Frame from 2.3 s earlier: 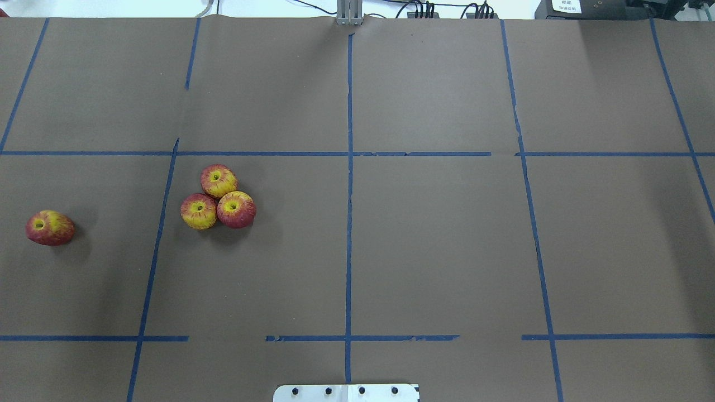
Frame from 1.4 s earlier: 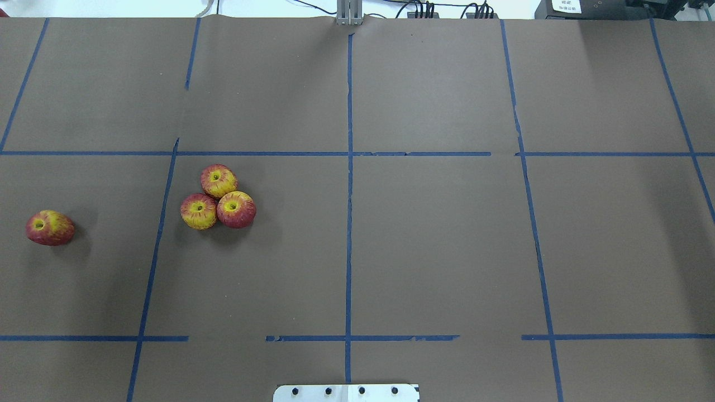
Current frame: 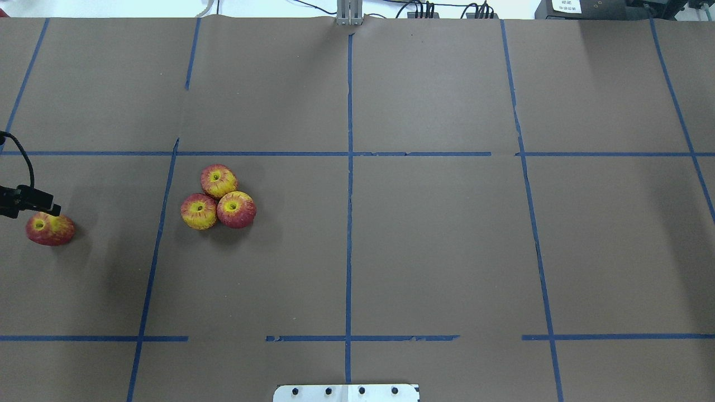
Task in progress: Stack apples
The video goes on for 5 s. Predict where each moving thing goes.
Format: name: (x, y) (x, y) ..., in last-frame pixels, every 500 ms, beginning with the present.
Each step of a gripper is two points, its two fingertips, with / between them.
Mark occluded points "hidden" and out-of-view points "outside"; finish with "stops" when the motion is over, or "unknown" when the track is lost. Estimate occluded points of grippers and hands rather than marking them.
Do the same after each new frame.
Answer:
red and yellow apple: (50, 228) (50, 228) (51, 227) (98, 208) (144, 189) (181, 182) (197, 192) (203, 199) stops
robot's left gripper: (17, 213)/(57, 212) (23, 222)/(62, 222) (27, 225)/(65, 226) (45, 220)/(74, 221) (116, 179)/(148, 176) (170, 184)/(203, 181) (185, 193)/(217, 190) (189, 201)/(221, 199) (189, 199)/(221, 197) stops

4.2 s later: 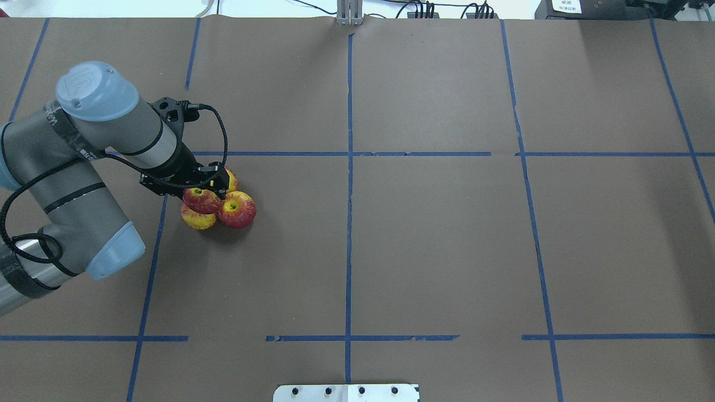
robot's left gripper: (188, 196)/(220, 195) (190, 195)/(222, 193) (190, 195)/(222, 193) (184, 194)/(225, 192) (178, 188)/(221, 186) (119, 138)/(166, 136) outside/(17, 117) outside outside outside outside

